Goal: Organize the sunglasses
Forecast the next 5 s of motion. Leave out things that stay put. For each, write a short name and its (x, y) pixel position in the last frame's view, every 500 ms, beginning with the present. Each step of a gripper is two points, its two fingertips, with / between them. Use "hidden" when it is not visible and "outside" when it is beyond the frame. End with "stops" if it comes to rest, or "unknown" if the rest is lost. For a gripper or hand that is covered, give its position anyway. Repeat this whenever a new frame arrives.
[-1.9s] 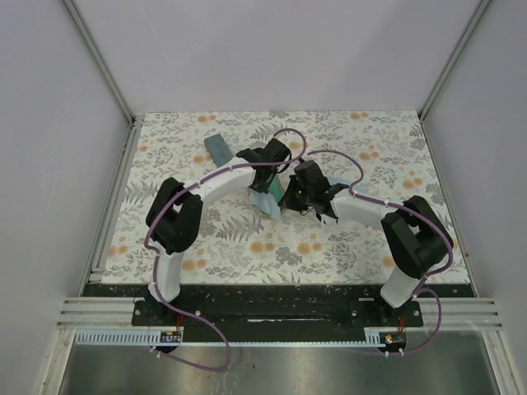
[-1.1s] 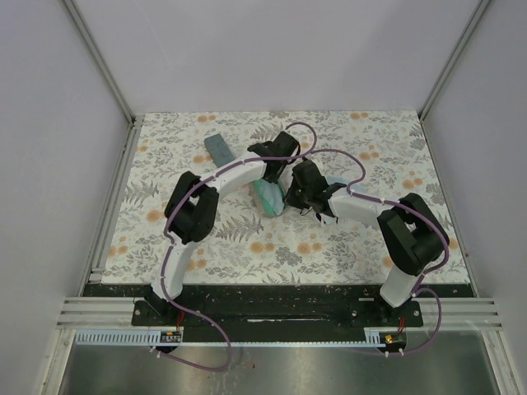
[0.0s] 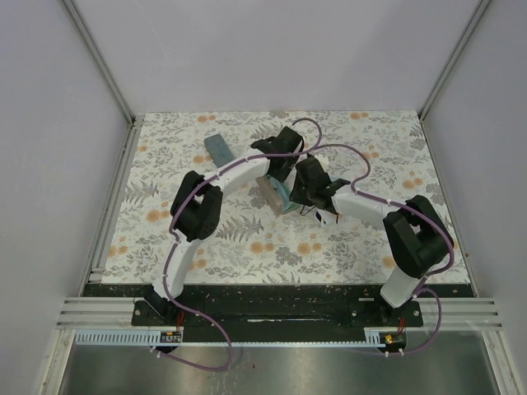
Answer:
tan glasses case: (278, 194) (278, 194) (276, 192) (276, 193) (278, 192) (281, 192) (279, 204) (278, 213) stops
light blue cleaning cloth: (282, 193) (282, 192) (281, 192) (281, 193) (283, 194) (284, 194) (284, 206) (282, 214) stops
robot's left gripper: (267, 170)/(279, 176) (251, 154)/(275, 160) (232, 197)/(255, 195) (243, 198)/(264, 193) (244, 198)/(265, 193) (239, 195)/(260, 189) (251, 209)/(265, 198) (262, 210)/(271, 199) (266, 210)/(273, 202) stops
robot's right gripper: (292, 195)/(297, 197) (285, 190)/(290, 190) (286, 201)/(287, 201) (286, 204)/(292, 205) (287, 192)/(293, 192) (292, 200)/(292, 200) (292, 222)/(292, 222) (289, 223)/(289, 223) (284, 223)/(288, 224) (284, 202)/(308, 205) (316, 204)/(333, 207)

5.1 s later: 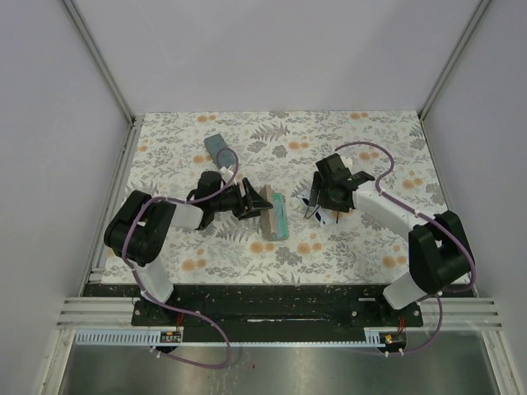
white-framed sunglasses: (315, 210) (315, 210) (315, 209) (315, 209) (313, 210) (312, 210) (310, 209) (294, 205) (279, 213) stops
black wire-framed sunglasses: (321, 207) (321, 207) (321, 206) (333, 191) (339, 194) stops
robot's right gripper: (314, 204)/(334, 208) (306, 193)/(328, 202) (310, 196)/(319, 200) (323, 178)/(329, 182) (324, 184)/(341, 192) (308, 196)/(320, 196) (312, 209)/(314, 209) (293, 201)/(295, 201) (279, 210)/(280, 210) (271, 214)/(282, 216) (279, 198)/(295, 201)

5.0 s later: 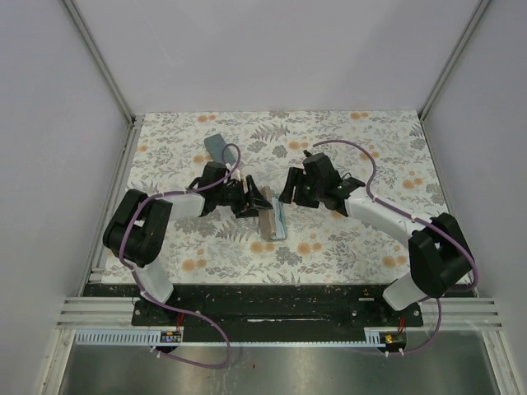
tan glasses case: (273, 215) (260, 212) (254, 202) (262, 173) stops
robot's left gripper: (260, 213)/(271, 207) (250, 206)/(267, 204) (238, 198)/(257, 200) (248, 164)/(274, 164) (204, 147)/(228, 139) (206, 160)/(229, 151) (213, 156)/(225, 151) (213, 154)/(238, 144) (208, 153)/(232, 147) (213, 158)/(229, 155) (209, 157)/(233, 152)
robot's right gripper: (280, 199)/(296, 201) (298, 205)/(315, 209) (307, 205)/(324, 210) (313, 204)/(333, 210) (323, 202)/(344, 210) (325, 202)/(346, 210) (325, 203)/(346, 210) (318, 200)/(338, 207) stops

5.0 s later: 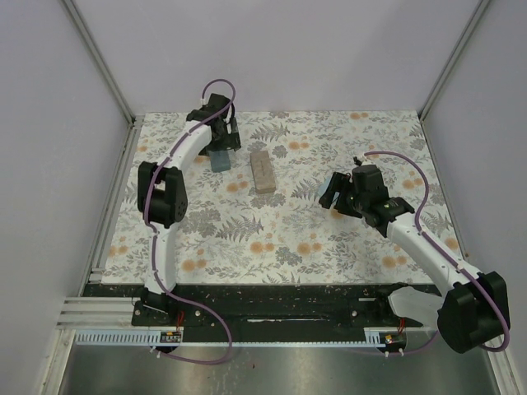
blue-grey glasses case: (219, 152) (228, 154) (257, 161) (286, 167) (313, 171) (316, 168) (320, 173) (319, 182) (312, 202) (306, 218) (306, 220)
robot's left gripper: (208, 155)/(233, 150) (207, 162)/(231, 159) (215, 170)/(233, 166) (277, 182)/(290, 180) (308, 189)/(312, 187) (316, 187)/(315, 184) (319, 193)/(316, 191) (307, 201)/(317, 202) (264, 208)/(288, 209) (263, 215)/(290, 219) (285, 210)/(312, 217)
robot's right gripper: (320, 200)/(340, 206) (320, 200)/(340, 206) (318, 202)/(337, 207) (304, 190)/(321, 194) (310, 182)/(323, 181) (313, 179)/(323, 179) (315, 178)/(322, 178) (312, 184)/(323, 188) (302, 216)/(321, 221) (293, 208)/(317, 214) (335, 196)/(360, 207)

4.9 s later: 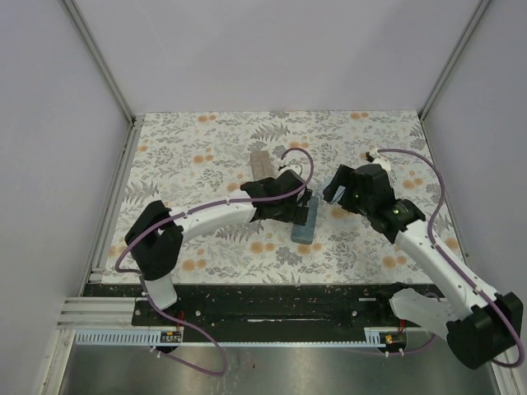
blue-grey glasses case: (306, 220) (306, 221) (304, 221) (292, 214) (283, 188) (293, 184) (296, 185) (297, 188) (292, 197) (283, 197) (292, 193)
robot's left gripper: (275, 213)/(303, 219) (289, 211)/(316, 219) (293, 213)/(314, 219) (277, 209)/(296, 211) (278, 189)/(289, 185) (289, 181)/(292, 176) (294, 185)/(297, 180) (294, 186)/(299, 182) (277, 196)/(296, 196) (261, 197)/(276, 193) (282, 186)/(289, 183)
robot's right gripper: (325, 191)/(349, 201) (343, 204)/(367, 217) (344, 204)/(368, 217) (323, 208)/(346, 216) (299, 202)/(306, 201) (296, 200)/(300, 199) (296, 199)/(298, 198) (296, 199)/(298, 200) (298, 207)/(311, 214) (307, 207)/(325, 213) (303, 205)/(308, 206)

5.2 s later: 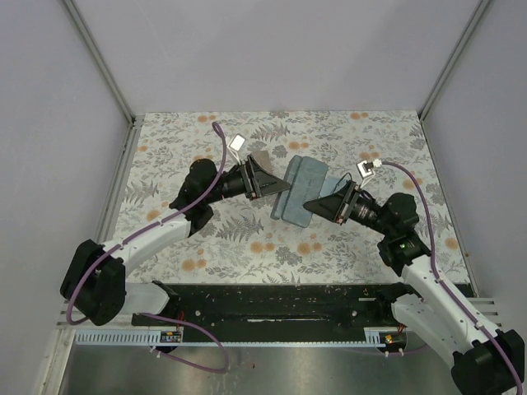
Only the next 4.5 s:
blue-grey glasses case: (300, 191) (296, 197) (291, 204) (287, 206) stops
black wire-framed sunglasses: (341, 195) (341, 195) (341, 195) (341, 195) (341, 195) (341, 195) (340, 194) (339, 190) (359, 184) (376, 188)
robot's left gripper: (285, 188)/(291, 185) (262, 185)/(279, 182) (220, 186)/(246, 180) (223, 196)/(247, 192) (230, 194)/(253, 192) (233, 197)/(256, 196) (235, 196)/(257, 195) (235, 197)/(258, 197) (237, 198)/(259, 198) (242, 203)/(263, 203)
robot's right gripper: (304, 204)/(305, 204) (300, 203)/(301, 204) (292, 208)/(295, 209) (285, 198)/(303, 203) (330, 189)/(353, 201) (335, 184)/(359, 195) (334, 189)/(358, 197) (336, 187)/(342, 190) (357, 174)/(362, 177) (374, 185)/(389, 199)

